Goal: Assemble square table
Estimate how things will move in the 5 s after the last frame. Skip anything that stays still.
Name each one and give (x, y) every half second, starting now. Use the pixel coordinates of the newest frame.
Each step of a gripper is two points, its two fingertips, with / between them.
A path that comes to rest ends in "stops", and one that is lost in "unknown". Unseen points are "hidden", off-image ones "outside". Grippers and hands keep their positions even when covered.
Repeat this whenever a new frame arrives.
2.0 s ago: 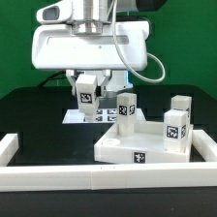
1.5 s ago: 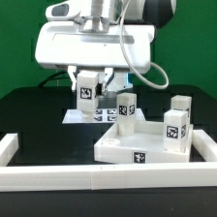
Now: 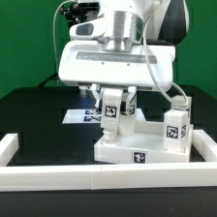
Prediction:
white table leg: (111, 114) (111, 117) (114, 120) (118, 122) (118, 122) (119, 122) (119, 122) (119, 122) (116, 122) (114, 122) (113, 122)
gripper: (104, 110)/(120, 111) (104, 114)/(120, 116) (108, 118)/(124, 120) (110, 121)/(126, 123) (102, 121)/(136, 124) (98, 117)/(135, 121) (98, 105)/(135, 107) (92, 113)/(128, 113) (95, 114)/(131, 114) (104, 115)/(121, 114) (105, 114)/(121, 115)

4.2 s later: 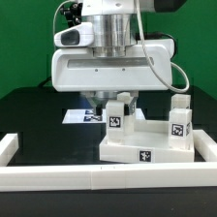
white table leg: (115, 122) (114, 122) (113, 122) (116, 122) (120, 122) (122, 122) stops
white square tabletop with attached legs: (147, 140) (146, 140) (147, 140) (151, 139) (155, 138) stops
gripper: (100, 115)/(126, 114) (104, 115)/(121, 115) (106, 114)/(121, 116) (112, 114)/(123, 117) (121, 113)/(126, 118) (119, 112)/(130, 120) (113, 113)/(138, 120) (108, 115)/(141, 118) (105, 116)/(142, 116) (110, 116)/(134, 115) (114, 116)/(130, 116)

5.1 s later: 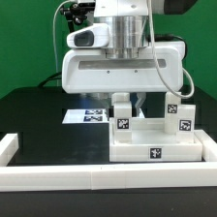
gripper: (114, 116)/(131, 116) (114, 116)/(130, 118) (121, 116)/(131, 119) (125, 115)/(131, 119) (118, 113)/(138, 120) (111, 115)/(142, 119) (109, 116)/(145, 117) (108, 117)/(143, 116) (117, 117)/(133, 116) (117, 117)/(133, 117) (118, 116)/(132, 118)

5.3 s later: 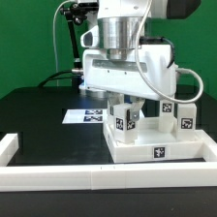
gripper: (119, 116)/(131, 119) (125, 116)/(129, 120) (125, 115)/(130, 121) (118, 114)/(138, 121) (117, 115)/(147, 120) (108, 117)/(143, 118) (110, 118)/(139, 118) (116, 118)/(133, 118) (117, 117)/(132, 119) (121, 117)/(130, 120) (123, 117)/(127, 120)

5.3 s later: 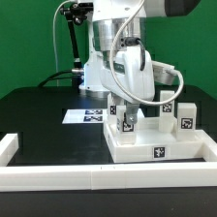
gripper: (121, 116)/(129, 121) (114, 115)/(136, 122) (109, 117)/(141, 120) (107, 118)/(143, 118) (107, 119)/(139, 118) (115, 119)/(131, 118) (115, 118)/(132, 119) (117, 118)/(130, 120) (122, 117)/(130, 120) (122, 116)/(131, 121) (115, 116)/(141, 121)

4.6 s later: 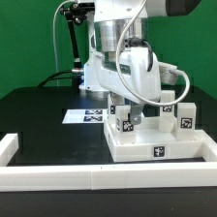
gripper: (121, 115)/(134, 122) (113, 116)/(141, 121) (108, 118)/(143, 118) (106, 119)/(142, 117) (115, 118)/(132, 118) (115, 118)/(132, 118) (118, 118)/(132, 119) (120, 117)/(129, 120) (121, 117)/(125, 120) (120, 115)/(130, 123) (113, 116)/(138, 121)

